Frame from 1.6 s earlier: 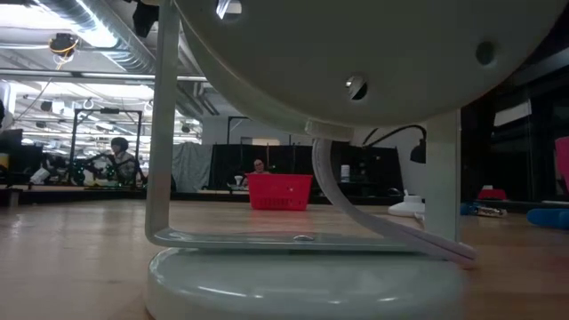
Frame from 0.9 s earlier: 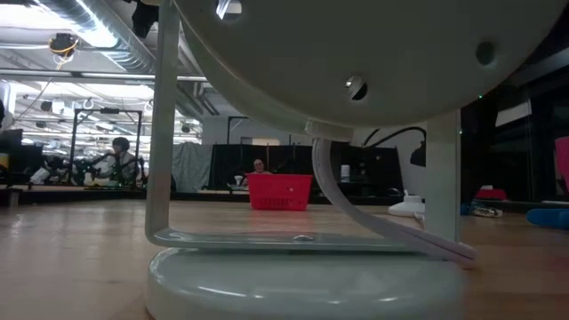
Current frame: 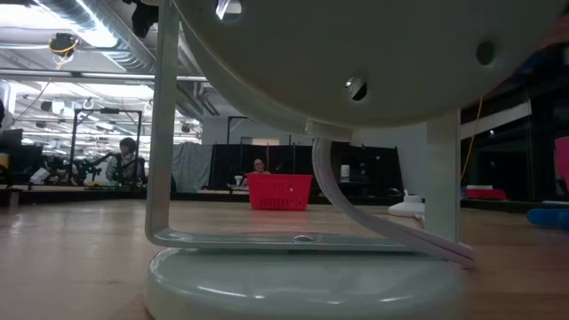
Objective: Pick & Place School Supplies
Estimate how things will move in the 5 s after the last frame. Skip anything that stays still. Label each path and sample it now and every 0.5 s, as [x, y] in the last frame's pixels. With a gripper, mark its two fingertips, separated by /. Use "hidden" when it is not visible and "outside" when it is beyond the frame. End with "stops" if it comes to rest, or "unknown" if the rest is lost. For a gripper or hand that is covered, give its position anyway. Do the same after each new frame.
robot's right gripper: [481, 31]/[482, 37] outside outside outside outside outside [507, 100]/[505, 109] [567, 180]/[563, 184] outside outside [456, 109]/[456, 112]

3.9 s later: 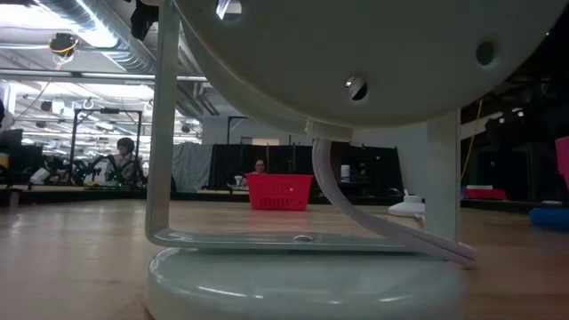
robot's left gripper: [202, 16]/[206, 1] [202, 17]/[206, 1] [202, 17]/[206, 2] [202, 18]/[205, 3] [199, 26]/[202, 12] [197, 28]/[201, 15] [181, 10]/outside [207, 30]/[204, 16] [151, 26]/[144, 12] [143, 58]/[135, 48] [137, 90]/[125, 79]
robot's right gripper: outside outside [489, 155]/[489, 157] outside outside outside outside outside outside outside outside

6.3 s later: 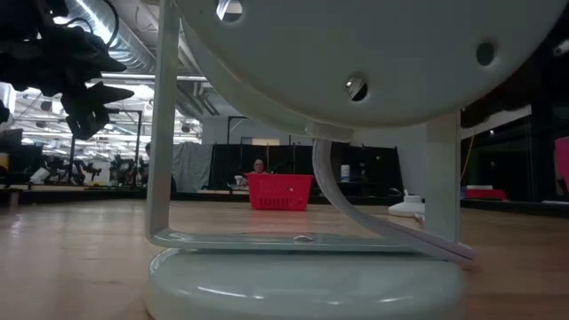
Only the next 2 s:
robot's right gripper: [445, 68]/[428, 83] [461, 50]/[442, 67] [503, 28]/[469, 50] [495, 34]/[464, 55] [495, 34]/[464, 55]

